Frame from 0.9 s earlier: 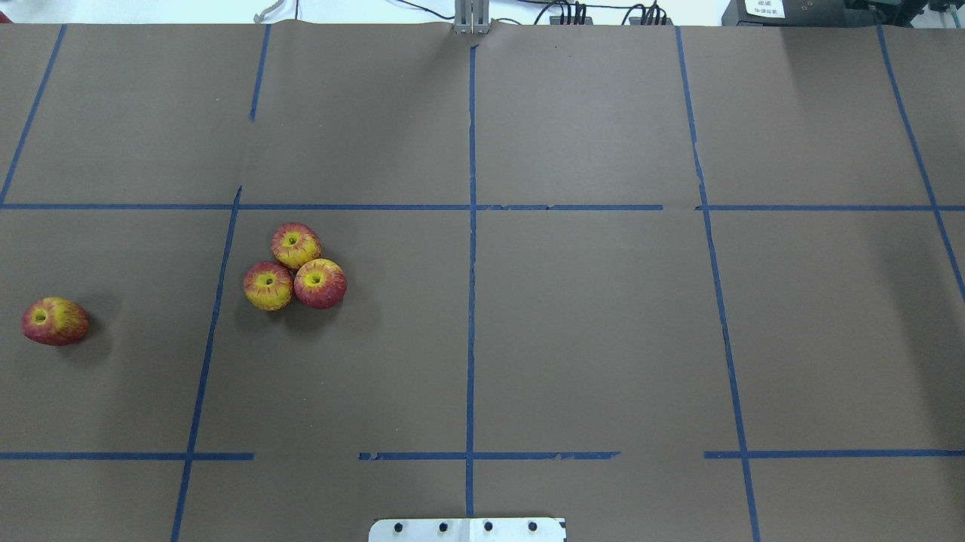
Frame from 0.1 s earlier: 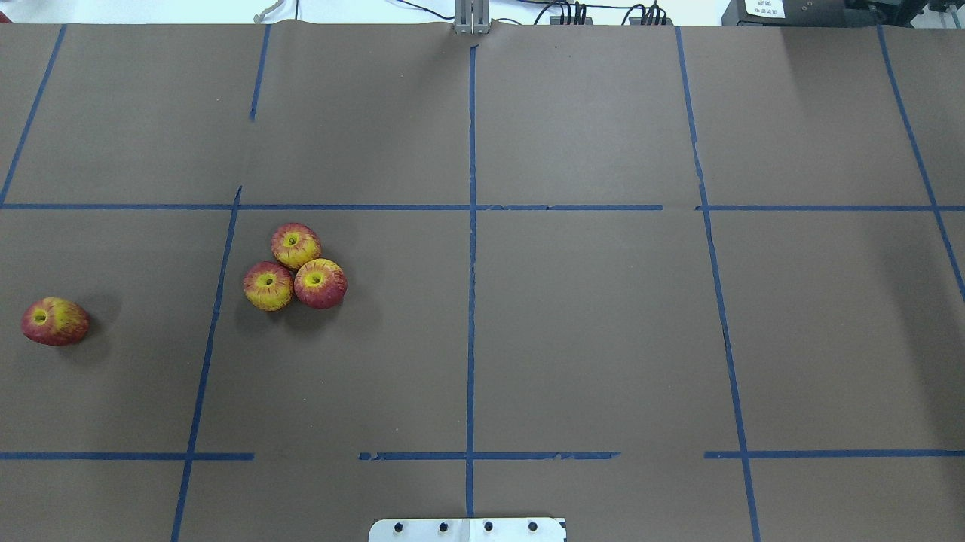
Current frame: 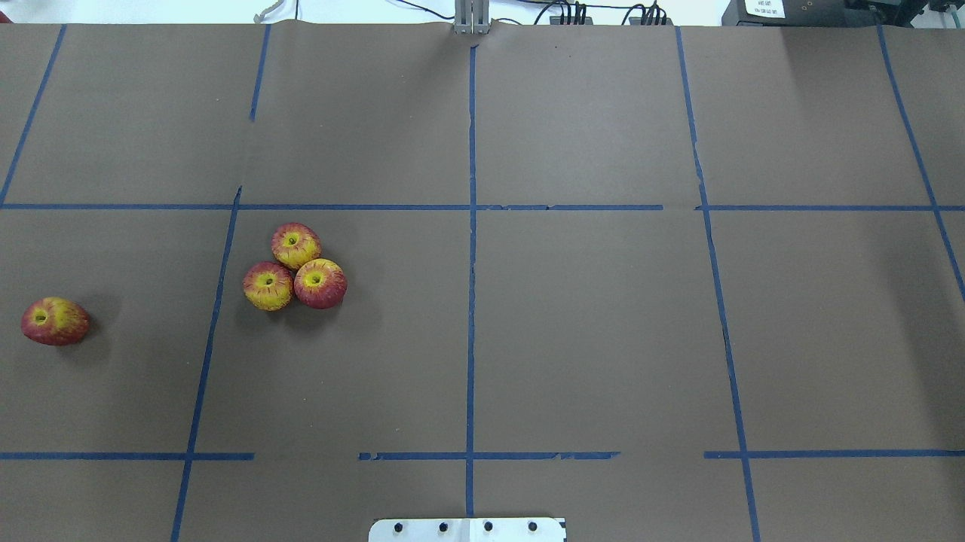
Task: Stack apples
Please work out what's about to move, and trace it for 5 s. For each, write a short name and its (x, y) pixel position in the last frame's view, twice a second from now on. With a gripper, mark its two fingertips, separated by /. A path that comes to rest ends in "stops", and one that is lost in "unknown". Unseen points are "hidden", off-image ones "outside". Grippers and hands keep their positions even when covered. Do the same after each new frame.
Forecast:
red-yellow apple: (56, 321) (56, 321) (56, 321) (56, 321) (56, 321) (60, 318) (137, 266) (235, 254) (282, 261) stops
robot's left gripper: outside outside outside/(54, 292) (10, 310)/(67, 313) (21, 322)/(76, 326) (43, 325)/(85, 329) (109, 283)/(150, 285) (243, 256)/(287, 254) (270, 271)/(313, 272) stops

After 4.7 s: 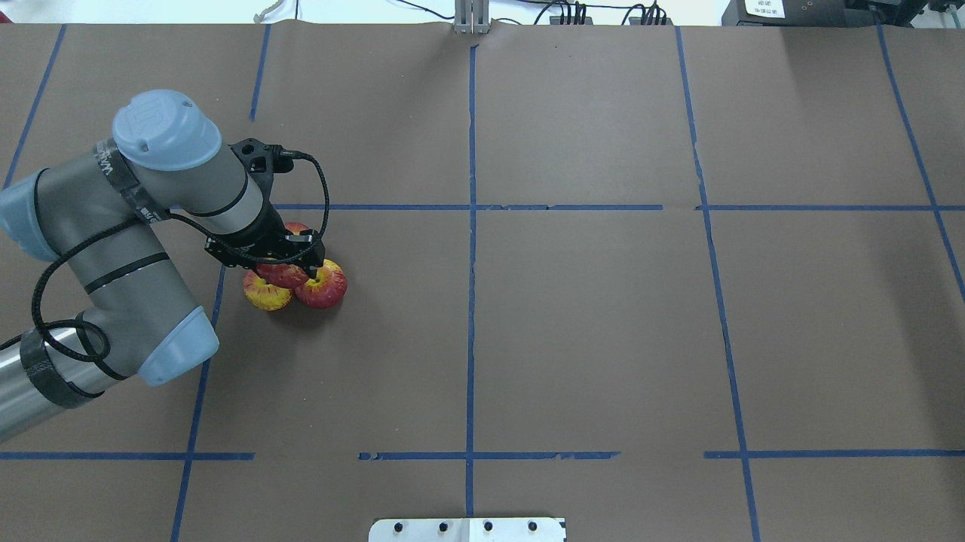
robot's left gripper: (267, 273)/(311, 274) (266, 274)/(309, 275) (256, 270)/(313, 271) (219, 225)/(281, 224) (10, 152)/(83, 163) outside outside outside outside outside outside

